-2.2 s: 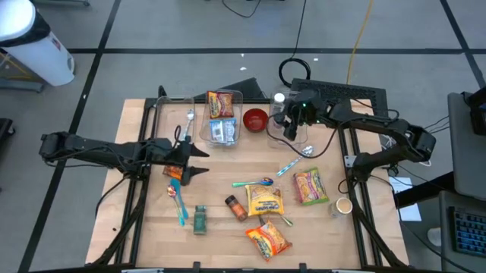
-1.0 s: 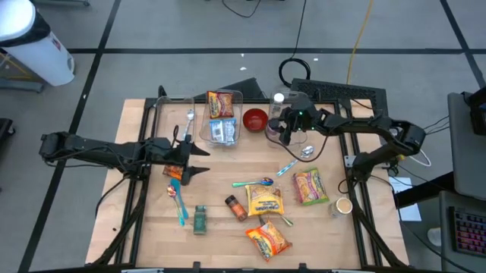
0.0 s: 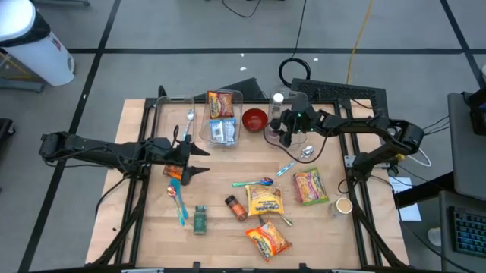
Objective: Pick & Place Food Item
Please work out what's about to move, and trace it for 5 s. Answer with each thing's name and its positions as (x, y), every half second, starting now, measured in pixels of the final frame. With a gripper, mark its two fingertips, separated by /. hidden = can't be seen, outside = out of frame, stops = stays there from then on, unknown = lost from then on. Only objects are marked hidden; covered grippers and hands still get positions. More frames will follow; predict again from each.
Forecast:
robot's left gripper: (210, 155)/(210, 169) (211, 150)/(211, 165) (211, 143)/(212, 158) (210, 138)/(212, 153) (203, 147)/(207, 160) (197, 165)/(200, 177) (171, 180)/(178, 189) (167, 183)/(174, 191) (164, 181)/(172, 191) (167, 184)/(172, 191) (171, 190)/(171, 190)
robot's right gripper: (272, 131)/(276, 121) (276, 117)/(281, 105) (276, 119)/(280, 107) (266, 147)/(267, 133) (255, 151)/(257, 137) stops

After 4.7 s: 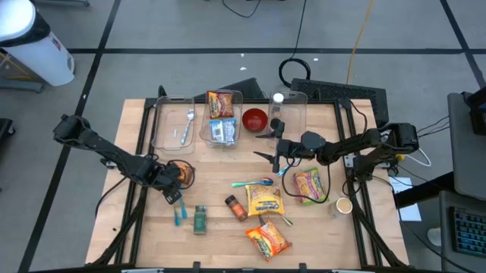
metal spoon with teal handle: (174, 205) (164, 207) (165, 199) (168, 162) (171, 128) (175, 117) (177, 119) (178, 123) (179, 125) stops
robot's left gripper: (169, 187)/(172, 191) (172, 190)/(172, 190) (176, 180)/(176, 181) (178, 144)/(179, 144) (172, 105)/(173, 106) (174, 94)/(174, 95) (182, 106)/(182, 106) (184, 111)/(184, 112) (184, 114)/(185, 114) (183, 113)/(186, 115) (175, 109)/(179, 113)

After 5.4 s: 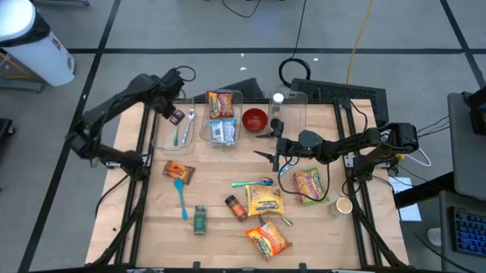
robot's left gripper: (163, 112)/(167, 115) (166, 130)/(169, 133) (165, 144)/(169, 147) (177, 169)/(180, 172) (181, 179)/(184, 182) (180, 189)/(184, 191) (173, 187)/(177, 189) (170, 185)/(174, 186) (165, 189)/(177, 192) (172, 193)/(186, 196) (175, 197)/(185, 199)
robot's right gripper: (254, 151)/(255, 138) (254, 151)/(255, 137) (254, 151)/(255, 138) (254, 151)/(255, 138) (254, 151)/(255, 138) (254, 151)/(255, 138) (254, 152)/(256, 139) (254, 149)/(256, 136) (255, 140)/(258, 128) stops

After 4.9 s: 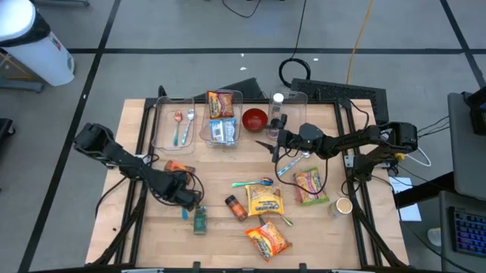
blue silicone spoon: (181, 198) (182, 198) (180, 192) (175, 177) (169, 162) (169, 141) (169, 120) (176, 112) (176, 120) (180, 123) (183, 125)
robot's left gripper: (175, 197)/(186, 199) (176, 196)/(181, 197) (176, 196)/(177, 196) (172, 190)/(173, 191) (168, 159)/(169, 159) (161, 132)/(162, 133) (166, 113)/(167, 113) (175, 114)/(177, 114) (174, 121)/(175, 122) (179, 125)/(180, 126) (181, 127)/(182, 127)

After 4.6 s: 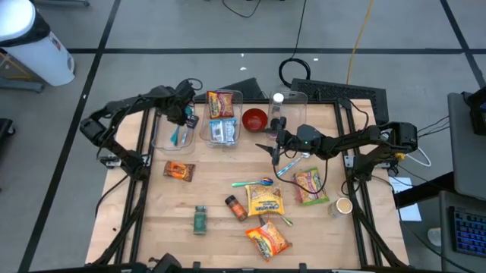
robot's left gripper: (180, 124)/(181, 124) (181, 128)/(182, 128) (183, 127)/(185, 128) (179, 125)/(185, 127) (165, 120)/(171, 123) (171, 113)/(176, 117) (198, 128)/(199, 133) (200, 137)/(199, 144) (201, 141)/(199, 148) (197, 138)/(196, 145) (199, 153)/(196, 161)

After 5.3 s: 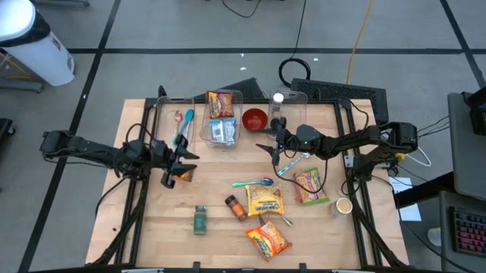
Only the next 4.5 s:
robot's left gripper: (199, 159)/(197, 167) (216, 178)/(214, 186) (214, 191)/(214, 198) (209, 193)/(210, 199) (196, 171)/(200, 176) (195, 170)/(200, 174) (189, 168)/(194, 172) (189, 167)/(194, 171) (188, 168)/(193, 172) (190, 172)/(190, 172)

